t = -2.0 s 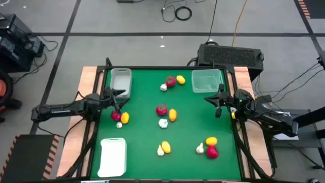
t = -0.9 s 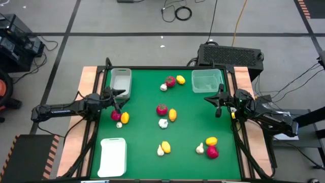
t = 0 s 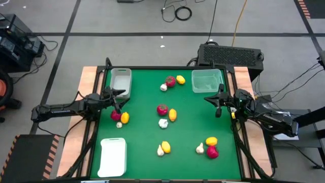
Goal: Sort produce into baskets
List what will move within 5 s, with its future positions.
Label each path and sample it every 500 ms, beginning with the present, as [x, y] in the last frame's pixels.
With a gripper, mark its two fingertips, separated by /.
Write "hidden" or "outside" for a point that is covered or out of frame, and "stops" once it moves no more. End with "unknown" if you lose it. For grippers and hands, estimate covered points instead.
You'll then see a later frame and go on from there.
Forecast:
robot's left gripper: [126, 91]/[130, 99] [126, 91]/[130, 99] [126, 91]/[130, 99] [126, 91]/[130, 99] [126, 91]/[130, 99] [126, 92]/[130, 97] [124, 88]/[128, 93] [122, 80]/[125, 87] [126, 75]/[131, 85] [130, 76]/[134, 87] [132, 83]/[135, 94]
robot's right gripper: [204, 98]/[204, 98] [204, 98]/[204, 98] [204, 98]/[204, 98] [204, 98]/[204, 98] [204, 98]/[204, 98] [206, 91]/[206, 91] [199, 94]/[199, 94] [186, 88]/[186, 88] [166, 93]/[166, 92] [154, 103]/[154, 97] [155, 111]/[157, 102]

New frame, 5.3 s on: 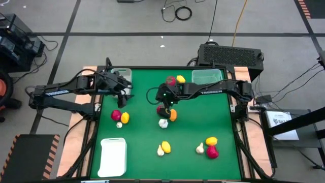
red tomato: [162, 110] [162, 110] [162, 110] [165, 108] [178, 98] [192, 88] [203, 80] [202, 80] [201, 80] [201, 82] [200, 83]
robot's left gripper: [131, 84]/[134, 95] [126, 87]/[129, 98] [127, 89]/[130, 99] [128, 88]/[131, 99] [127, 87]/[131, 97] [127, 83]/[132, 93] [132, 80]/[138, 88] [138, 81]/[145, 84] [140, 84]/[147, 86] [137, 89]/[143, 95] [129, 91]/[135, 99]
robot's right gripper: [158, 112]/[160, 101] [159, 112]/[162, 102] [160, 114]/[163, 104] [160, 113]/[162, 105] [169, 103]/[172, 94] [185, 87]/[190, 79] [201, 85]/[207, 78] [200, 83]/[205, 75] [199, 82]/[204, 74] [196, 79]/[203, 70] [178, 78]/[184, 68]

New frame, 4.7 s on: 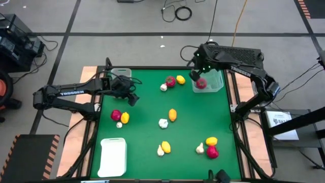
red tomato: [171, 81] [171, 81] [171, 81] [171, 81] [171, 81] [171, 81] [171, 81] [174, 74] [194, 68] [206, 73] [209, 77]
robot's left gripper: [132, 92]/[139, 98] [126, 90]/[132, 98] [123, 89]/[129, 96] [122, 89]/[130, 95] [122, 88]/[129, 94] [122, 88]/[129, 94] [122, 88]/[129, 94] [122, 88]/[130, 94] [124, 88]/[131, 95] [131, 86]/[137, 92] [141, 85]/[147, 91]
robot's right gripper: [192, 74]/[200, 67] [175, 80]/[179, 69] [172, 85]/[172, 74] [170, 84]/[169, 73] [170, 86]/[169, 75] [171, 86]/[171, 75] [170, 85]/[171, 76] [172, 75]/[174, 67] [192, 71]/[197, 64] [203, 78]/[209, 72] [207, 81]/[214, 75]

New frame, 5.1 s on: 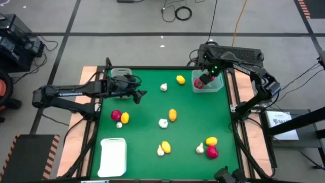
robot's left gripper: [141, 85]/[147, 92] [141, 89]/[147, 97] [133, 95]/[138, 104] [120, 99]/[126, 107] [115, 93]/[119, 102] [110, 88]/[115, 96] [106, 94]/[110, 102] [107, 102]/[110, 109] [108, 104]/[110, 110] [108, 105]/[109, 111] [103, 102]/[105, 108]
robot's right gripper: [206, 80]/[213, 74] [207, 79]/[215, 73] [189, 73]/[198, 68] [155, 92]/[158, 82] [133, 112]/[137, 101] [114, 112]/[119, 102] [116, 116]/[120, 105] [115, 117]/[119, 106] [117, 119]/[121, 108] [116, 118]/[120, 107] [116, 115]/[120, 104]

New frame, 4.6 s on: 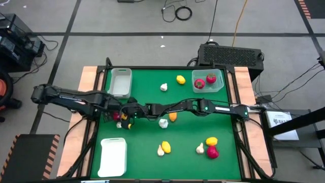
red onion: [116, 115] [116, 115] [116, 115] [116, 115] [116, 115] [116, 115] [116, 115] [115, 110] [116, 98] [116, 86] [121, 81]
robot's left gripper: [107, 105]/[109, 111] [103, 103]/[104, 108] [113, 109]/[113, 116] [119, 114]/[116, 125] [119, 110]/[114, 120] [118, 110]/[112, 120] [117, 110]/[112, 120] [114, 108]/[109, 116] [117, 93]/[119, 103] [124, 82]/[123, 89] [130, 81]/[128, 85]
robot's right gripper: [116, 118]/[120, 107] [117, 116]/[121, 105] [134, 101]/[138, 90] [141, 98]/[145, 86] [143, 98]/[146, 86] [145, 96]/[148, 84] [145, 94]/[148, 82] [150, 96]/[153, 84] [151, 81]/[152, 68] [134, 80]/[133, 64] [129, 91]/[126, 74]

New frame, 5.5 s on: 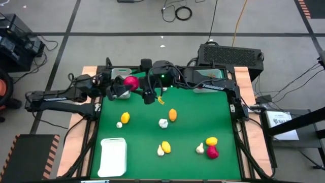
red onion: [131, 83] [132, 84] [134, 84] [143, 87] [165, 95] [189, 103] [211, 112] [220, 133] [229, 153] [224, 166] [219, 164]
robot's left gripper: [135, 81]/[133, 85] [138, 81]/[136, 86] [138, 81]/[137, 88] [138, 82]/[136, 88] [130, 80]/[125, 87] [124, 78]/[120, 85] [125, 81]/[124, 88] [125, 74]/[128, 83] [130, 77]/[133, 86] [130, 78]/[133, 87] [130, 80]/[133, 89]
robot's right gripper: [131, 90]/[130, 74] [131, 90]/[130, 74] [131, 89]/[130, 74] [138, 87]/[138, 74] [154, 93]/[154, 92] [172, 86]/[172, 83] [186, 90]/[187, 85] [206, 107]/[212, 105] [199, 117]/[203, 115] [209, 146]/[213, 143] [216, 161]/[223, 159]

